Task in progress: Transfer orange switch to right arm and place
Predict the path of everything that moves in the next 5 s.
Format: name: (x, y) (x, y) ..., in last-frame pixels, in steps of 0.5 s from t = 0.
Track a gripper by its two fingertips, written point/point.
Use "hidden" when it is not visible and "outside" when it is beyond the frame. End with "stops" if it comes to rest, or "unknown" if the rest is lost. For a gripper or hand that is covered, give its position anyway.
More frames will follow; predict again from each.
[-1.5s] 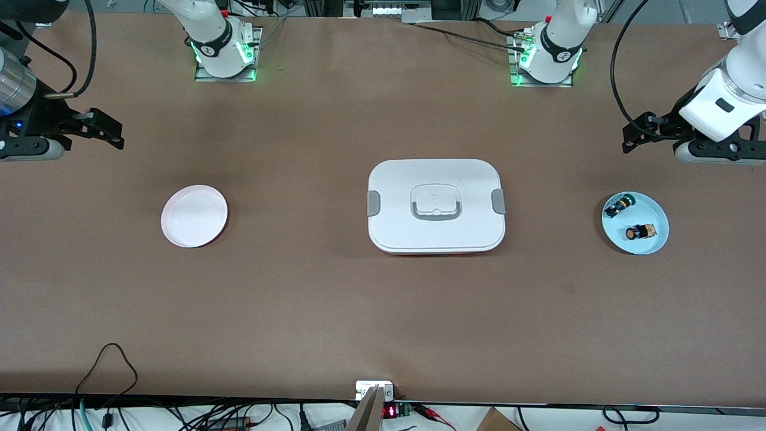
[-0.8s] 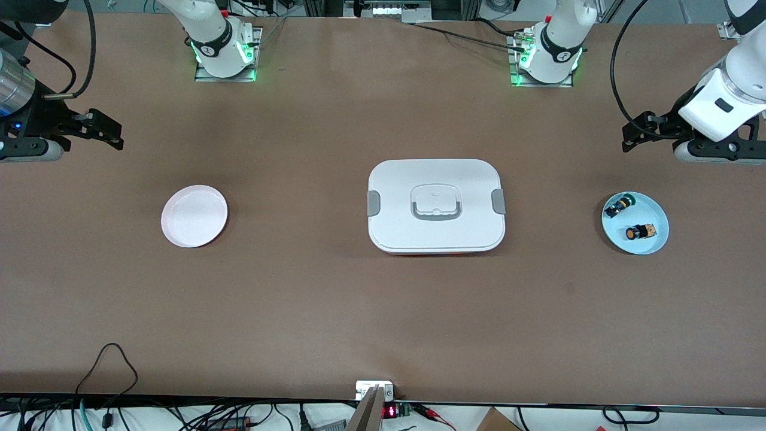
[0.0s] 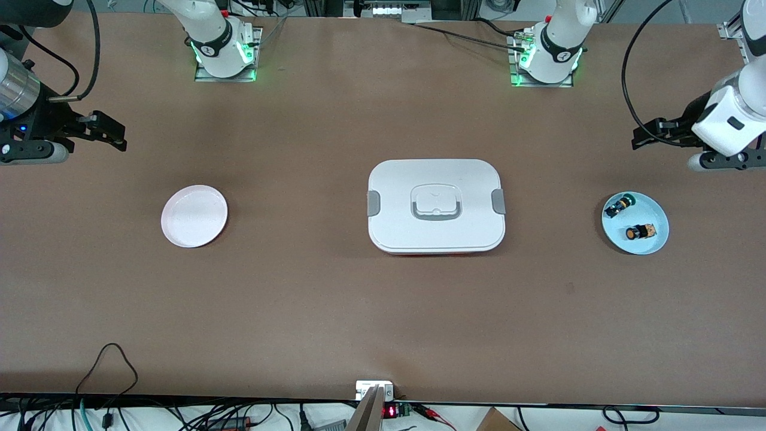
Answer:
robot's left gripper: (634, 145)/(678, 143) (627, 162)/(669, 160) (655, 201)/(696, 197) (668, 227)/(703, 225) (649, 236)/(677, 232) (641, 236)/(668, 232) (638, 236)/(665, 232) (633, 235)/(660, 232) (629, 233)/(655, 229) (631, 233)/(651, 231) (641, 234)/(662, 235)

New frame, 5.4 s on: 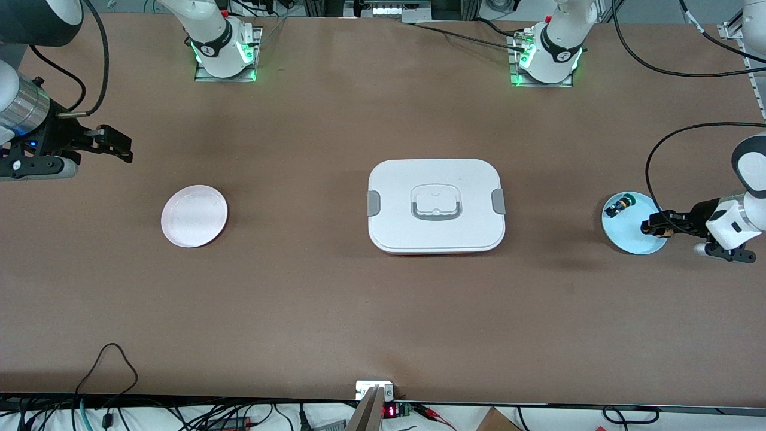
orange and black switch: (657, 227) (612, 218) (560, 206) (478, 184) (388, 174) (369, 171) stops
robot's left gripper: (644, 226)/(666, 231) (601, 213)/(615, 225) (559, 193)/(559, 217) (479, 166)/(470, 196) (386, 156)/(381, 191) (369, 152)/(365, 187) stops
robot's right gripper: (81, 161)/(129, 159) (81, 161)/(129, 159) (100, 158)/(144, 154) (150, 161)/(182, 152) (204, 155)/(222, 140) (250, 152)/(250, 143) (278, 157)/(271, 159) (299, 151)/(297, 154) (331, 152)/(330, 158) (354, 155)/(351, 164) (371, 155)/(373, 165)

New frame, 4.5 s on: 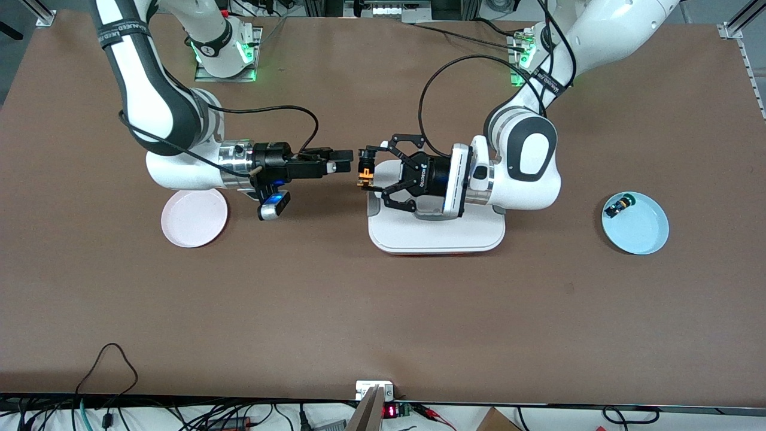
orange and black switch: (366, 170) (367, 170) (367, 171) (367, 172) (366, 174) (358, 175) (340, 174) (315, 172) (289, 169) (260, 171) (224, 178)
robot's left gripper: (366, 150)/(362, 185) (366, 150)/(362, 185) (367, 152)/(363, 187) (367, 152)/(364, 188) (369, 144)/(364, 190) (395, 138)/(389, 184) (453, 135)/(453, 177) (522, 133)/(544, 164) (578, 164)/(621, 175) (616, 172)/(669, 175) (625, 162)/(673, 161)
robot's right gripper: (354, 155)/(352, 165) (372, 155)/(373, 165) (379, 162)/(378, 168) (379, 163)/(378, 168) (379, 164)/(378, 170) (377, 165)/(375, 171) (352, 167)/(350, 172) (313, 164)/(315, 168) (292, 163)/(299, 161) (262, 167)/(271, 160) (218, 186)/(227, 173)

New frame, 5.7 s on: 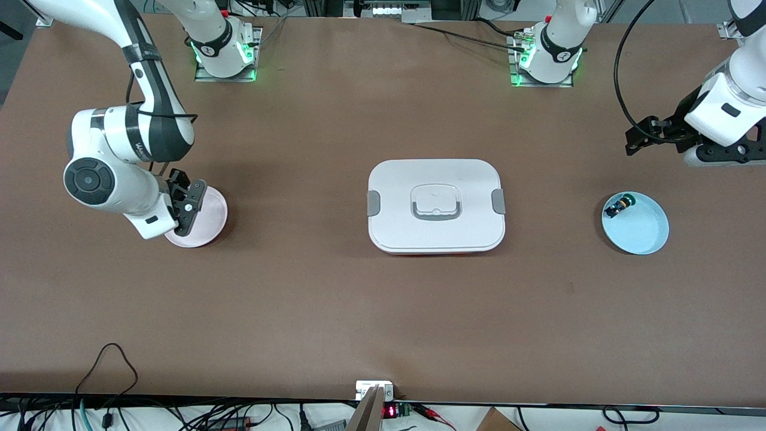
orange and black switch: (190, 196) (190, 208) (192, 213) stops
robot's left gripper: (629, 151)/(675, 149) (633, 164)/(680, 162) (641, 168)/(690, 165) (641, 163)/(691, 161) stops
robot's right gripper: (180, 211)/(186, 196) (174, 224)/(179, 210) (186, 223)/(190, 210) (184, 230)/(191, 207) (170, 238)/(188, 210) (174, 217)/(201, 195) (172, 186)/(207, 174) (145, 177)/(187, 164) (100, 175)/(147, 171) (86, 167)/(134, 165) (93, 166)/(139, 163)

